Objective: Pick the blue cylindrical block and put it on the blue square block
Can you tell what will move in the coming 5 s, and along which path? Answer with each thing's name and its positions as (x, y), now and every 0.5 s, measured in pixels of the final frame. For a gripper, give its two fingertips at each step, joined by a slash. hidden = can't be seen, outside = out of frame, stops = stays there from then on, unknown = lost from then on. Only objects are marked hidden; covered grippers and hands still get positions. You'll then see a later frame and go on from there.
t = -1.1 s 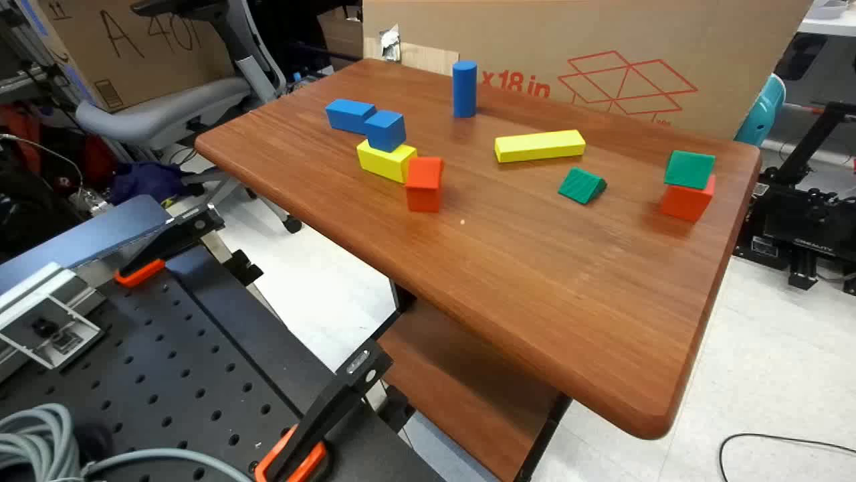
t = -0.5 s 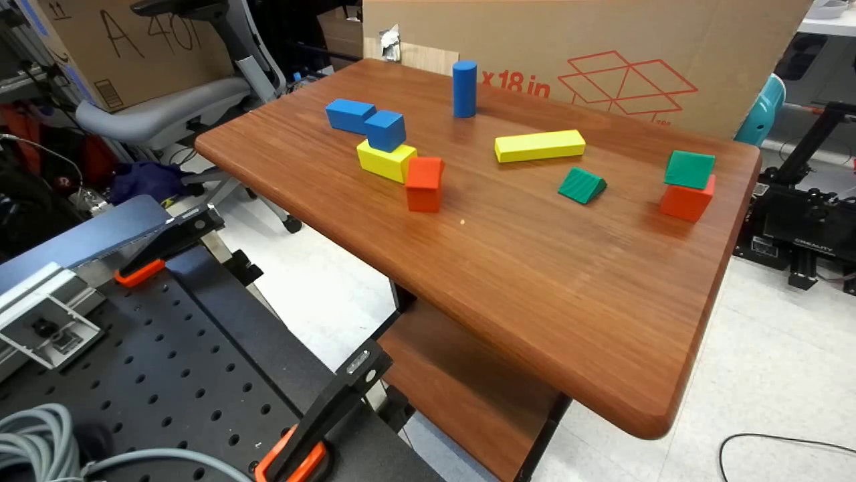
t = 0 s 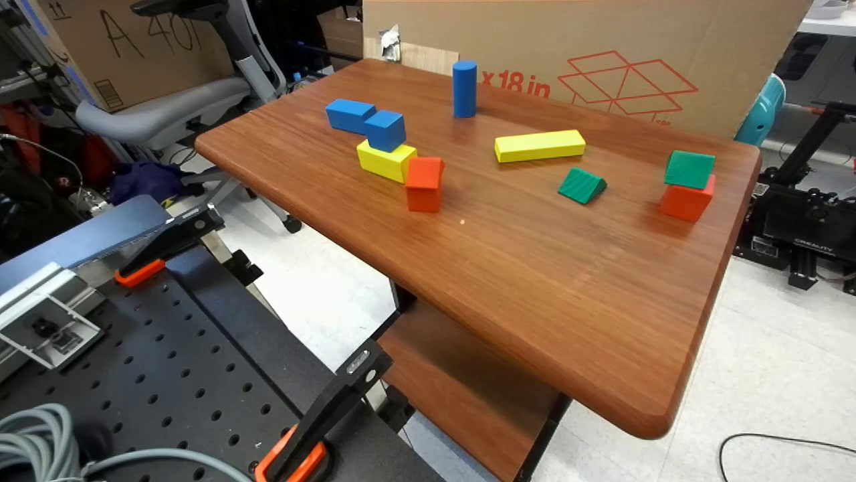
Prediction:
blue cylindrical block: (464, 88) (464, 88) (464, 88) (464, 88) (464, 88) (464, 88) (464, 88) (463, 87) (446, 60) (424, 27) (402, 21)
black two-finger gripper: outside outside outside outside (424, 39)/(500, 47) (427, 60)/(493, 65) (442, 80)/(491, 83) (446, 83)/(477, 85) (429, 56)/(456, 57) (407, 22)/(435, 23) (383, 13)/(412, 15)

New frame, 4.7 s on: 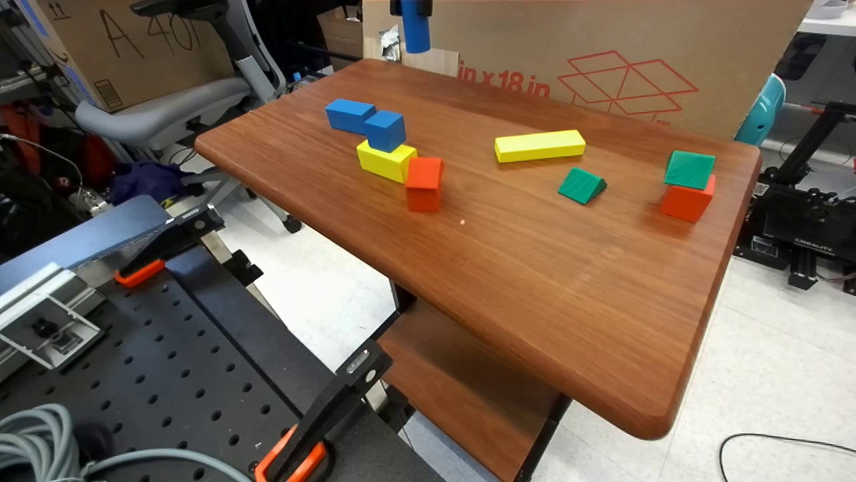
blue cylindrical block: (415, 20) (391, 23) (383, 40) (372, 42) (366, 46) (375, 55) (378, 68) (381, 81) (383, 88) stops
black two-finger gripper: (397, 15)/(425, 16) (372, 13)/(402, 16) (362, 33)/(392, 37) (350, 35)/(380, 41) (343, 38)/(375, 45) (351, 47)/(383, 55) (354, 59)/(385, 68) (358, 72)/(388, 81) (360, 79)/(389, 88) (352, 68)/(401, 86) (351, 16)/(416, 35)

